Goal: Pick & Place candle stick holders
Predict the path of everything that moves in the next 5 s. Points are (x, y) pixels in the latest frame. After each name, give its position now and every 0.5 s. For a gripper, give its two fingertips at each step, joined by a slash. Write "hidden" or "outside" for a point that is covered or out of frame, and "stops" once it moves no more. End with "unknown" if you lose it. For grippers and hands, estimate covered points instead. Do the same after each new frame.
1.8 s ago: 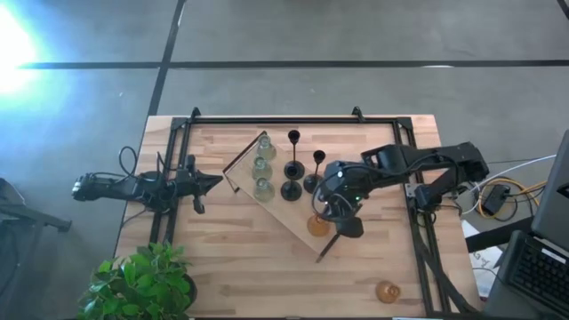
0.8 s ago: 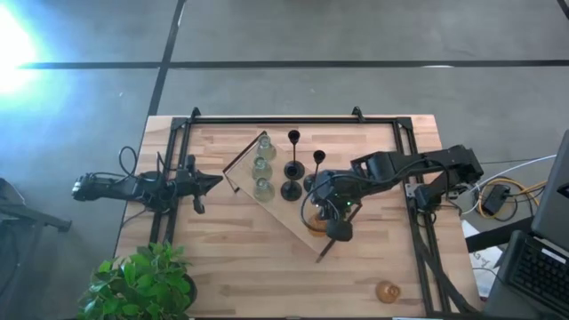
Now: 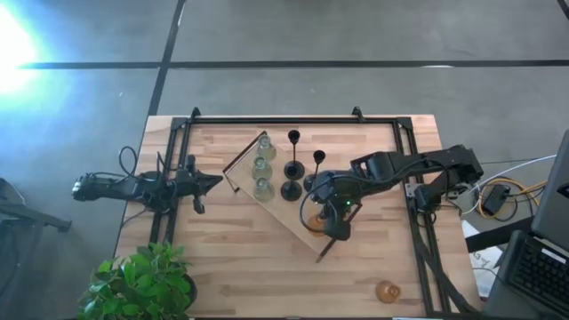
amber glass candle holder: (318, 225) (318, 224) (318, 220) (317, 217) (317, 215) stops
robot's right gripper: (320, 219)/(320, 219) (321, 221)/(321, 221) (319, 216)/(319, 216) (318, 213)/(318, 213) (318, 210)/(318, 210) (316, 209)/(316, 209) (317, 208)/(317, 208) (321, 205)/(321, 205) (361, 233)/(361, 233) (415, 289)/(415, 288) (401, 295)/(398, 281)

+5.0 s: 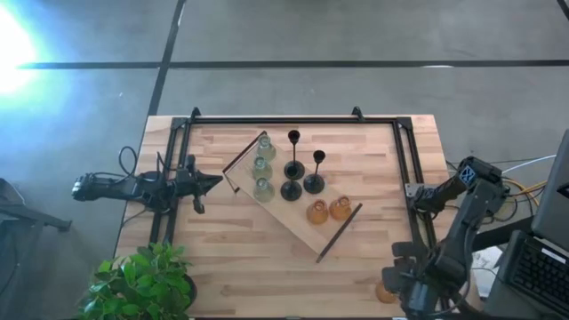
amber glass candle holder: (388, 292) (388, 292) (388, 292) (384, 291) (363, 282) (323, 249) (304, 230) (298, 220) stops
robot's right gripper: (401, 295)/(398, 281) (395, 296)/(393, 286) (395, 297)/(394, 288) (394, 295)/(394, 295) (376, 274)/(376, 274) (328, 242)/(328, 241) (306, 227)/(306, 226) (302, 217)/(302, 217) (301, 214)/(301, 213) stops

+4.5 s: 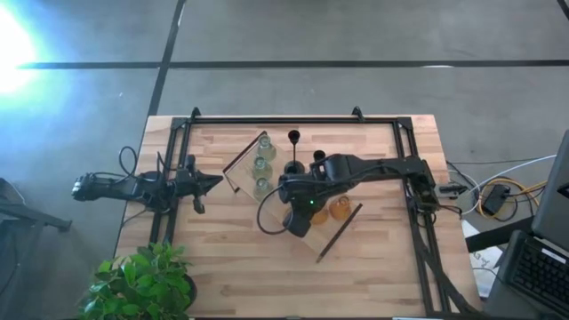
robot's right gripper: (298, 214)/(298, 214) (298, 214)/(299, 212) (297, 212)/(299, 208) (296, 210)/(300, 205) (297, 209)/(300, 205) (296, 206)/(299, 202) (301, 202)/(304, 199) (298, 205)/(301, 200) (299, 213)/(302, 208) (304, 220)/(307, 216) (322, 216)/(323, 212)

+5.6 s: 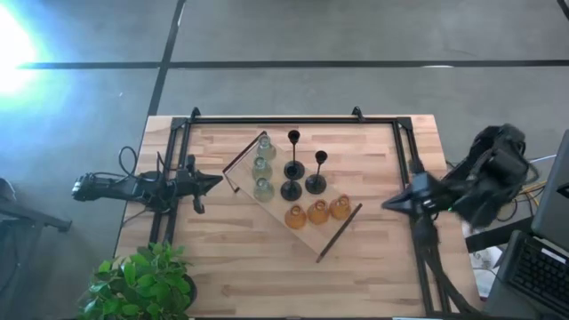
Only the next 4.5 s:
robot's right gripper: (381, 207)/(381, 207) (399, 189)/(399, 189) (394, 187)/(394, 187) (383, 195)/(383, 195) (372, 193)/(372, 193) (366, 190)/(366, 190) (361, 191)/(361, 191) (356, 195)/(356, 195) stops

